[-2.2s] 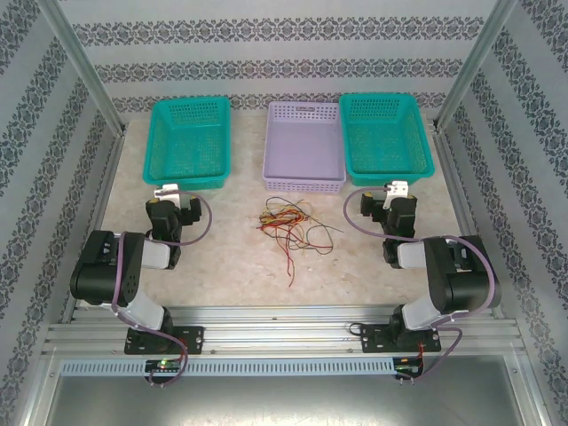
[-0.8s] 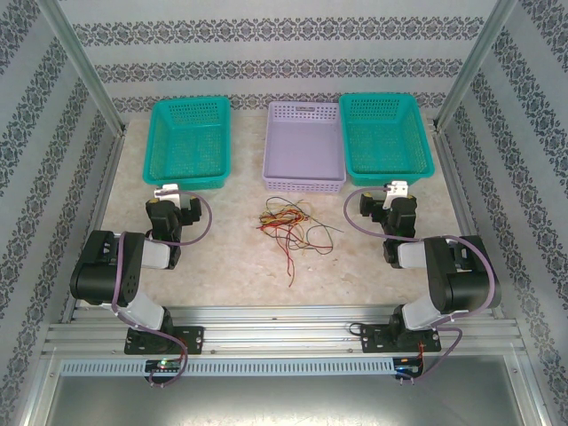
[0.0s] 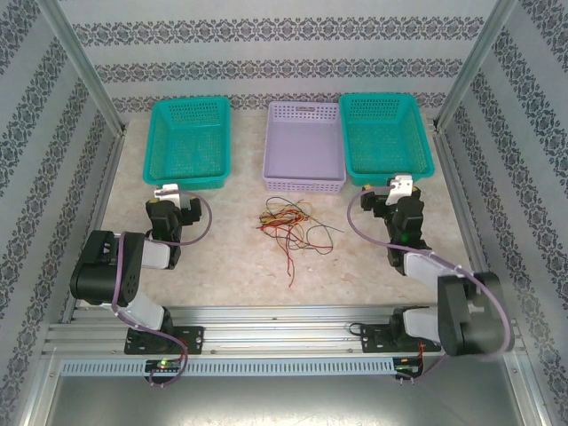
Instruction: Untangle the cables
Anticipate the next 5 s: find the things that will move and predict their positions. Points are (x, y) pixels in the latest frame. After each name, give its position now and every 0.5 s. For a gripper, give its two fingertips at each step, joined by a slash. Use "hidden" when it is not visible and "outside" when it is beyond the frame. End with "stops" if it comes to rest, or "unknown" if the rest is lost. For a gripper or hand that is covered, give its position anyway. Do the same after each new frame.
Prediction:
robot's left gripper: (161, 199)/(191, 197) (152, 196)/(185, 192) (146, 186)/(177, 176) (170, 194)/(190, 178) (195, 213)/(221, 200) (232, 244)/(257, 239) (255, 228)/(277, 226) (262, 225)/(278, 224) (269, 222)/(277, 222) (271, 222)/(274, 222) (267, 232)/(268, 232)
robot's right gripper: (370, 185)/(402, 186) (376, 175)/(406, 177) (371, 178)/(395, 186) (346, 196)/(372, 203) (300, 228)/(325, 226) (290, 222)/(314, 219) (293, 227)/(317, 221) (292, 229)/(315, 222) (286, 232)/(309, 225) (292, 229)/(317, 228) (290, 219)/(307, 220)

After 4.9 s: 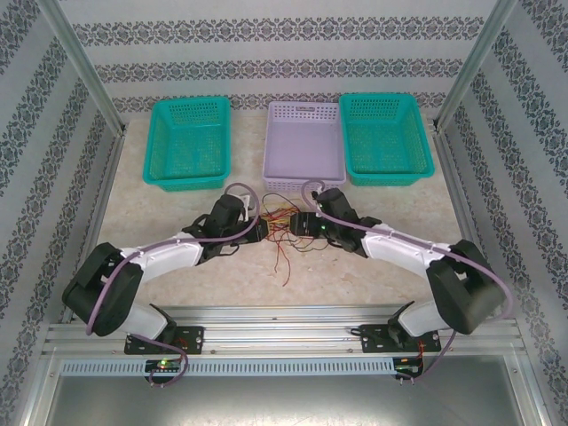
yellow cable: (281, 222) (274, 229) (280, 233) (283, 235) (287, 234) (292, 233) (298, 232) (301, 230) (293, 226) (290, 231) (286, 230)
yellow cable: (284, 219) (276, 225) (283, 227) (287, 230) (295, 228) (304, 225) (313, 221) (336, 221) (351, 224) (362, 227) (370, 230)
red cable: (288, 232) (284, 239) (283, 242) (284, 243) (288, 241) (294, 237) (299, 233) (295, 231) (289, 227) (282, 230) (277, 233)
red cable: (280, 240) (279, 245) (276, 249) (276, 249) (279, 246) (282, 242) (286, 238) (281, 232) (268, 228) (262, 230) (255, 232)
black cable: (293, 227) (286, 230) (293, 238) (296, 241) (301, 241) (306, 239) (312, 238) (310, 235) (296, 234) (284, 237) (279, 237)
robot's left gripper: (267, 227)/(268, 227) (270, 232)/(270, 232) (271, 238)/(272, 238) (270, 240)/(270, 240) (275, 242)/(275, 243) (277, 239)/(278, 239) (273, 232)/(273, 233) (256, 225)/(256, 225) (229, 220)/(229, 220) (215, 225)/(215, 225) (201, 233)/(201, 233)
robot's right gripper: (293, 223)/(313, 224) (281, 221)/(297, 222) (283, 208)/(301, 206) (284, 212)/(300, 208) (275, 224)/(287, 219) (287, 214)/(288, 213) (322, 200)/(323, 200) (367, 196)/(368, 196) (393, 203)/(394, 204) (414, 205)/(415, 206) (429, 207)/(430, 207)

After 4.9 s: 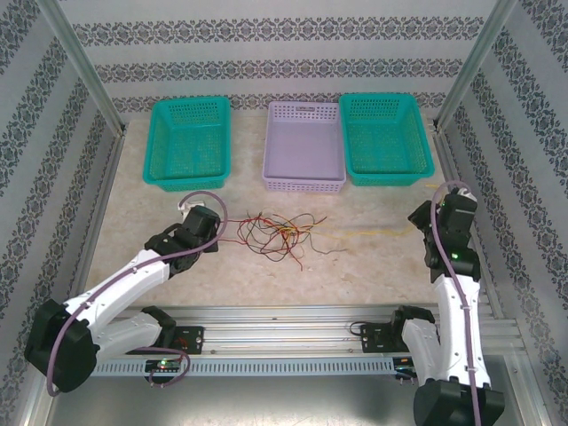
yellow cable: (286, 230) (289, 232) (296, 233) (300, 233) (300, 233) (300, 236) (301, 243) (297, 253) (281, 272) (277, 269) (277, 267)
yellow cable: (369, 230) (369, 227) (358, 223) (345, 219) (338, 218) (333, 219) (326, 218) (318, 217) (311, 218) (310, 207) (310, 196)
red cable: (279, 233) (276, 233) (284, 233) (288, 233) (288, 233) (288, 233) (288, 231) (287, 229) (279, 224) (276, 220) (277, 218)
red cable: (257, 233) (256, 233) (268, 235) (275, 236) (275, 237) (275, 237) (274, 235) (271, 232) (263, 227) (260, 224) (260, 223)
black cable: (280, 238) (278, 235) (284, 234) (288, 233) (288, 233) (287, 233) (286, 231) (284, 229) (277, 224) (275, 221) (275, 219)
robot's left gripper: (203, 233)/(203, 233) (203, 236)/(203, 236) (197, 232)/(219, 227) (239, 224)/(262, 223) (277, 225)/(297, 225) (293, 230)/(308, 228) (302, 230)/(303, 230) (288, 223)/(288, 223) (271, 213)/(271, 213) (269, 201)/(269, 201) (268, 191)/(268, 191)
robot's right gripper: (426, 207)/(427, 207) (423, 203)/(424, 204) (392, 194)/(392, 195) (364, 192)/(365, 193) (353, 187)/(354, 188) (351, 188)/(352, 188) (347, 189)/(348, 189) (341, 190)/(360, 191) (332, 201)/(354, 201) (334, 202)/(358, 199) (279, 244)/(301, 230)

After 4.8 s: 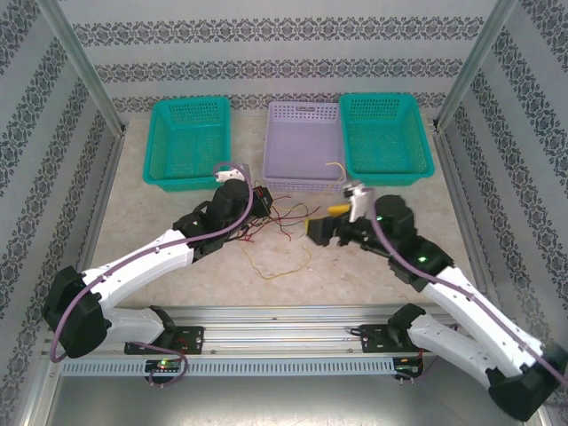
yellow cable: (277, 269) (277, 265) (277, 252) (277, 238) (286, 227) (309, 220) (328, 215) stops
yellow cable: (310, 201) (311, 190) (300, 179) (289, 167) (294, 162) (325, 165) (345, 162) (325, 141) (319, 148) (309, 172) (309, 172)
red cable: (277, 218) (278, 218) (278, 218) (278, 218) (285, 221) (303, 228) (318, 234) stops
red cable: (260, 224) (261, 223) (260, 222) (259, 221) (264, 224) (279, 233) (290, 240) (290, 240) (290, 240) (290, 240) (295, 237)
black cable: (274, 220) (275, 218) (274, 218) (273, 218) (278, 220) (292, 228) (304, 233) (304, 233) (304, 233) (304, 233) (308, 230)
robot's left gripper: (268, 193)/(268, 193) (269, 188)/(269, 188) (264, 182)/(264, 182) (256, 174)/(256, 174) (252, 155)/(252, 155) (303, 140)/(303, 140) (311, 156)/(311, 156) (286, 138)/(286, 138) (286, 142)/(286, 142) (283, 145)/(296, 139) (266, 140)/(283, 135)
robot's right gripper: (305, 220)/(328, 211) (253, 257)/(275, 242) (232, 255)/(253, 241) (243, 248)/(246, 246) (281, 225)/(281, 225) (310, 218)/(310, 218) (313, 204)/(313, 204) (316, 205)/(316, 205) (314, 208)/(314, 208) (312, 210)/(312, 210) (319, 191)/(319, 191)

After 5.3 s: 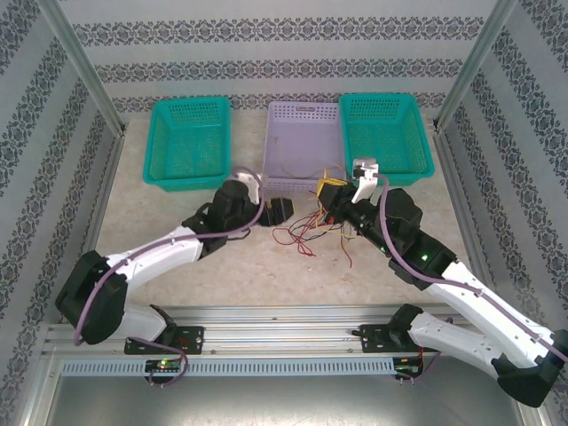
yellow cable: (330, 213) (324, 214) (320, 215) (331, 212) (349, 207) (375, 208) (388, 216) (368, 202) (329, 174) (305, 159) (303, 165)
red cable: (325, 227) (324, 226) (324, 225) (324, 224) (325, 223) (308, 220) (255, 220) (237, 219) (250, 216) (257, 214) (257, 214)
red cable: (302, 233) (306, 234) (308, 236) (309, 238) (310, 239) (292, 239) (248, 240) (236, 242) (248, 242) (256, 242) (256, 242)
black cable: (315, 225) (317, 225) (318, 225) (319, 225) (319, 225) (301, 225) (256, 227) (242, 228) (253, 226) (259, 225) (259, 225)
robot's left gripper: (275, 203)/(293, 204) (287, 233)/(304, 242) (292, 241)/(312, 254) (302, 235)/(313, 243) (300, 240)/(300, 240) (275, 227)/(275, 227) (226, 209)/(226, 209) (237, 207)/(237, 207) (247, 207)/(247, 207) stops
robot's right gripper: (320, 182)/(320, 182) (313, 180)/(313, 180) (313, 178)/(313, 178) (312, 181)/(312, 181) (337, 174)/(337, 174) (389, 165)/(389, 165) (405, 181)/(405, 181) (346, 162)/(346, 162) (304, 118)/(304, 118) (289, 124)/(289, 124) (286, 119)/(294, 120)

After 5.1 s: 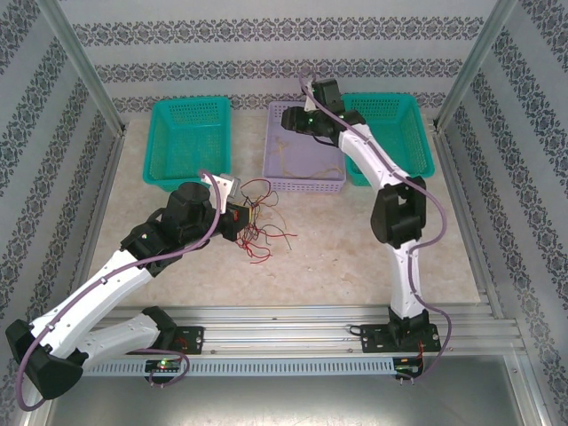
red cable: (257, 214) (257, 214) (260, 213) (261, 214) (265, 212) (289, 202) (324, 171) (359, 139) (370, 137) (375, 142) (373, 145)
red cable: (256, 242) (257, 242) (264, 241) (264, 242) (267, 241) (267, 238) (260, 238) (253, 239) stops
robot's left gripper: (250, 210)/(250, 210) (250, 209)/(250, 209) (260, 207)/(260, 207) (263, 208)/(263, 208) (262, 208)/(262, 208) (243, 198)/(243, 198) (236, 193)/(236, 193) (240, 199)/(240, 199) (245, 201)/(245, 201) (250, 203)/(250, 203) (252, 203)/(252, 203)
robot's right gripper: (286, 119)/(297, 122) (280, 174)/(294, 169) (262, 225)/(274, 218) (257, 221)/(268, 216) (262, 218)/(265, 217) (321, 202)/(321, 202) (363, 196)/(363, 196) (379, 149)/(379, 149) (406, 108)/(406, 108) (389, 120)/(389, 120) (380, 137)/(389, 140)

